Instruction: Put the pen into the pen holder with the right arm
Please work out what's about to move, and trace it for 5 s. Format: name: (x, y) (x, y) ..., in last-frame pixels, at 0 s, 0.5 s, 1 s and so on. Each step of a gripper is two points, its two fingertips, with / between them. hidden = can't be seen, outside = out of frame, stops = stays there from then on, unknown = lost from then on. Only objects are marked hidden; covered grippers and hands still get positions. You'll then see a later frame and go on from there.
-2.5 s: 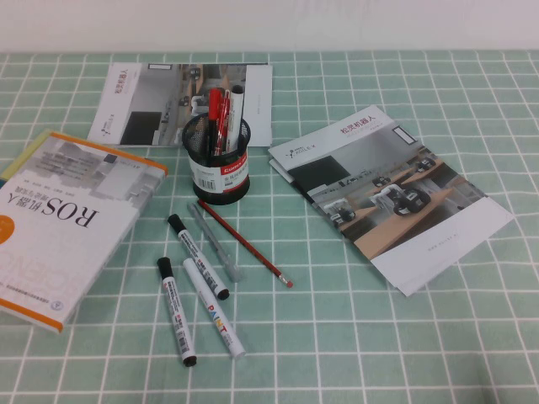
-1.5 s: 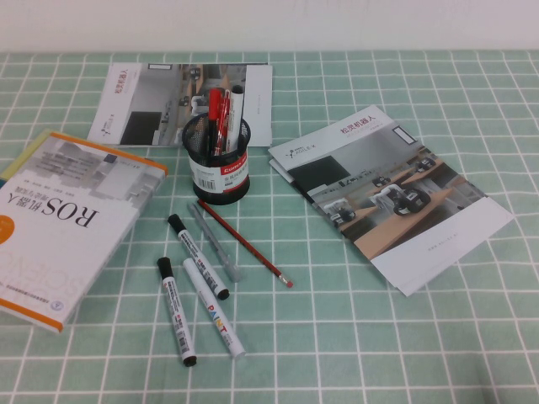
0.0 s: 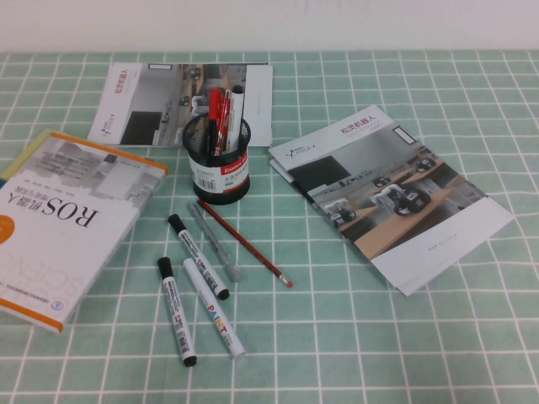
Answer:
red pencil with eraser: (245, 243) (245, 243) (245, 243) (245, 243) (245, 243) (245, 243) (245, 243) (245, 243) (245, 243) (250, 240) (263, 249)
robot's right gripper: outside (515, 216)/(515, 216) (365, 188)/(365, 188) (276, 200)/(276, 200) (241, 213)/(256, 203) (234, 228)/(249, 218) (226, 237)/(241, 224) (229, 235)/(244, 224) (230, 238)/(242, 229) (236, 234)/(243, 229) (248, 238)/(250, 237)

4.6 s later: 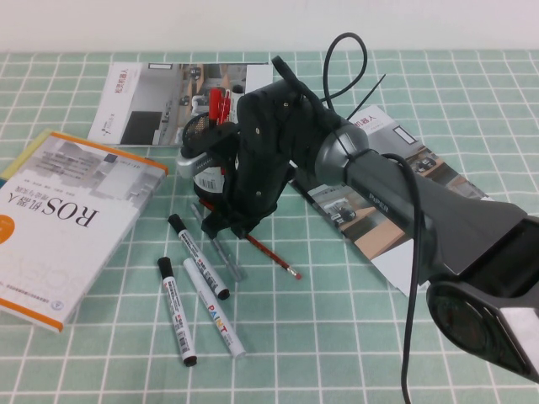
red pencil with eraser: (251, 239) (266, 252) (234, 205) (222, 146) (210, 87) (204, 79) (202, 104) (200, 125) (196, 130) stops
robot's right gripper: (240, 232)/(242, 230) (254, 242)/(255, 241) (221, 193)/(223, 191) (201, 109)/(203, 108) (214, 49)/(217, 48) (205, 66)/(208, 65) (220, 87)/(224, 86) (208, 90)/(232, 82) (286, 47)/(286, 47) (462, 231)/(462, 231) outside

